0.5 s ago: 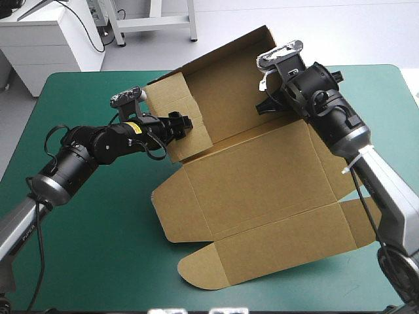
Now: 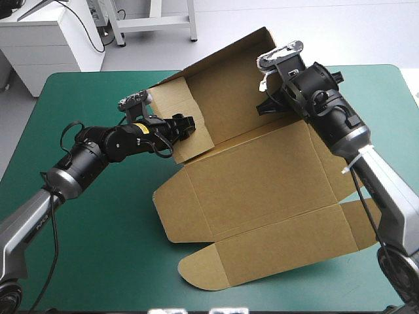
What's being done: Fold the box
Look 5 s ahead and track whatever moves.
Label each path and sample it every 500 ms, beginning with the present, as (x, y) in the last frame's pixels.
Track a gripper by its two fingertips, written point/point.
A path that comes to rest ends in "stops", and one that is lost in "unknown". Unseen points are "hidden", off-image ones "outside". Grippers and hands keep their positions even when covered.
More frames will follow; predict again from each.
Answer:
brown cardboard box: (257, 169) (249, 176) (241, 182) (235, 188) (234, 192) (235, 192) (233, 192) (233, 192) (235, 193) (238, 195) (288, 152)
left gripper: (183, 122)/(189, 127) (179, 126)/(185, 129) (176, 130)/(181, 132) (174, 135)/(178, 135) (172, 141)/(187, 143) (167, 124)/(199, 127) (152, 109)/(181, 115) (121, 139)/(147, 152) (106, 180)/(123, 190) (95, 223)/(102, 227) (94, 230)/(99, 232)
right gripper: (278, 94)/(283, 92) (279, 110)/(284, 109) (280, 127)/(285, 126) (280, 142)/(285, 142) (273, 149)/(287, 146) (266, 136)/(298, 132) (267, 124)/(301, 122) (270, 140)/(304, 137) (275, 146)/(297, 144) (280, 150)/(287, 150) (341, 117)/(345, 117)

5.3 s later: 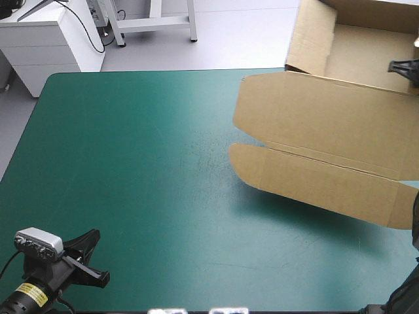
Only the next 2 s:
brown cardboard box: (347, 109) (360, 139) (361, 147) stops
right gripper: (414, 86)/(418, 87) (416, 118)/(418, 119) (412, 98)/(418, 103) (389, 119)/(396, 123) (352, 167)/(358, 167)

